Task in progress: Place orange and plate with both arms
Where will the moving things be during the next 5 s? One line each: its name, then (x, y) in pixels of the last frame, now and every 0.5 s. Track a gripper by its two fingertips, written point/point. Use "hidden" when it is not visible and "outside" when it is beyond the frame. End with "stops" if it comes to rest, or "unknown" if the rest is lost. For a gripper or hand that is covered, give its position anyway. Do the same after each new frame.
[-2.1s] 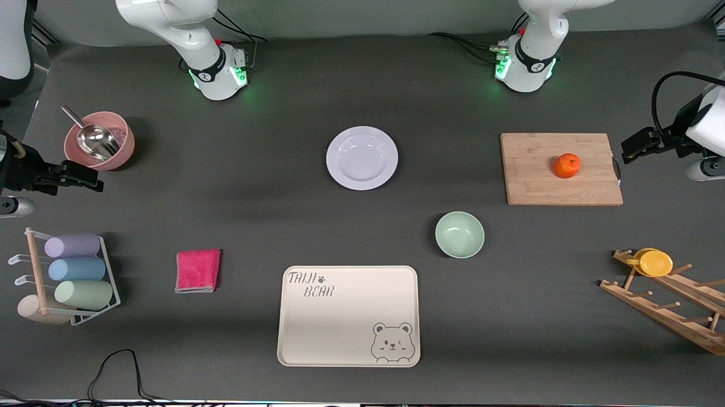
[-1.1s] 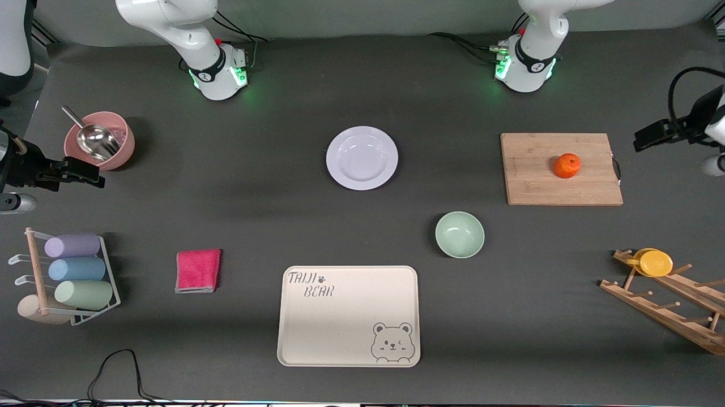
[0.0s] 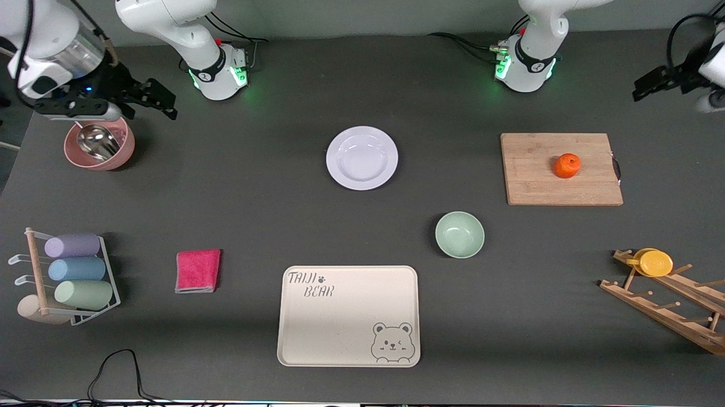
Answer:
orange: (566, 165) (566, 165) (566, 165) (566, 165) (566, 165) (567, 166) (577, 170) (605, 170) (616, 164) (548, 164) (435, 168)
robot's left gripper: (636, 97)/(681, 90) (595, 134)/(631, 129) (570, 154)/(601, 151) (560, 163)/(589, 160) (555, 166)/(584, 163) (558, 167)/(578, 165) (563, 173)/(584, 171) (598, 172)/(623, 170) (606, 159)/(636, 157) (526, 162)/(555, 157) (415, 176)/(441, 169)
robot's right gripper: (136, 116)/(175, 116) (156, 112)/(192, 110) (198, 122)/(224, 113) (242, 135)/(257, 121) (267, 153)/(272, 140) (280, 161)/(284, 151) (281, 163)/(285, 154) (286, 162)/(288, 158) (286, 164)/(288, 159) (288, 167)/(290, 162) (292, 167)/(294, 162)

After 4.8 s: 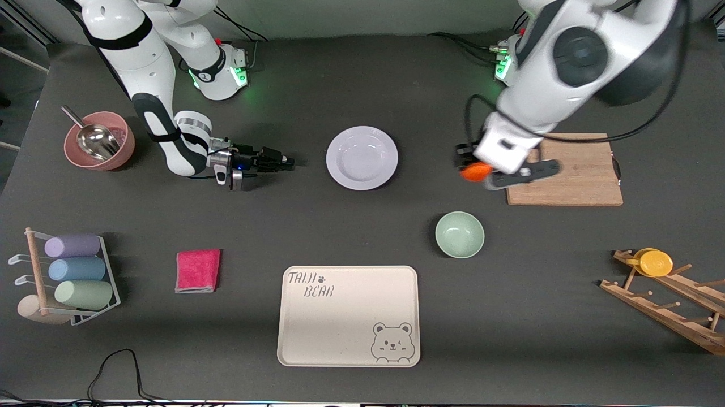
orange: (476, 167) (390, 168) (364, 163) (362, 163) (361, 163) (361, 163) (361, 163) (361, 163) (362, 163) (361, 168) (356, 196)
pale lavender plate: (361, 157) (361, 157) (361, 157) (361, 157) (361, 157) (361, 157) (361, 157) (361, 157) (362, 157) (362, 163) (358, 189)
robot's left gripper: (460, 167)/(488, 161) (376, 173)/(399, 167) (349, 162)/(369, 156) (348, 163)/(367, 158) (344, 165)/(372, 157) (384, 195)/(415, 183) (483, 229)/(521, 218) (574, 213)/(619, 206) (629, 180)/(681, 175) (629, 181)/(681, 175) (625, 185)/(675, 180)
robot's right gripper: (292, 167)/(294, 162) (294, 166)/(296, 160) (295, 165)/(297, 160) (295, 166)/(297, 161) (298, 165)/(300, 160) (303, 164)/(305, 158) (317, 167)/(319, 161) (329, 167)/(332, 161) (337, 165)/(337, 165) (337, 172)/(337, 172) (322, 186)/(322, 186)

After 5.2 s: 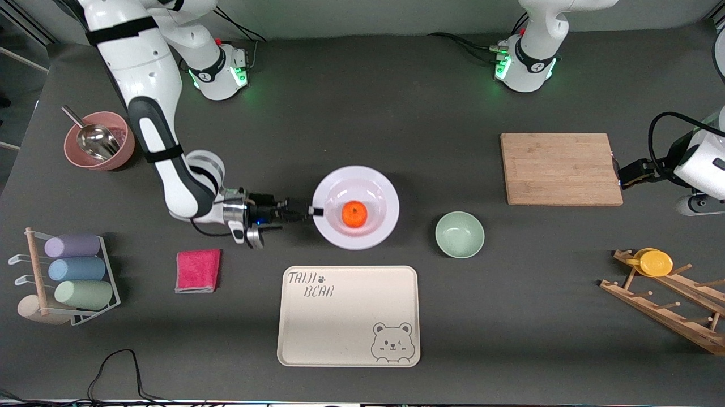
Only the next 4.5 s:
orange: (353, 214) (355, 276) (350, 312) stops
pale lavender plate: (356, 207) (356, 267) (352, 303) stops
robot's right gripper: (324, 211)/(324, 211) (323, 277)/(323, 277) (320, 308)/(320, 308) (321, 307)/(321, 307) (319, 306)/(321, 306) (313, 304)/(318, 304) (269, 294)/(278, 293) (175, 259)/(199, 248) (86, 200)/(124, 196) (64, 187)/(105, 185)

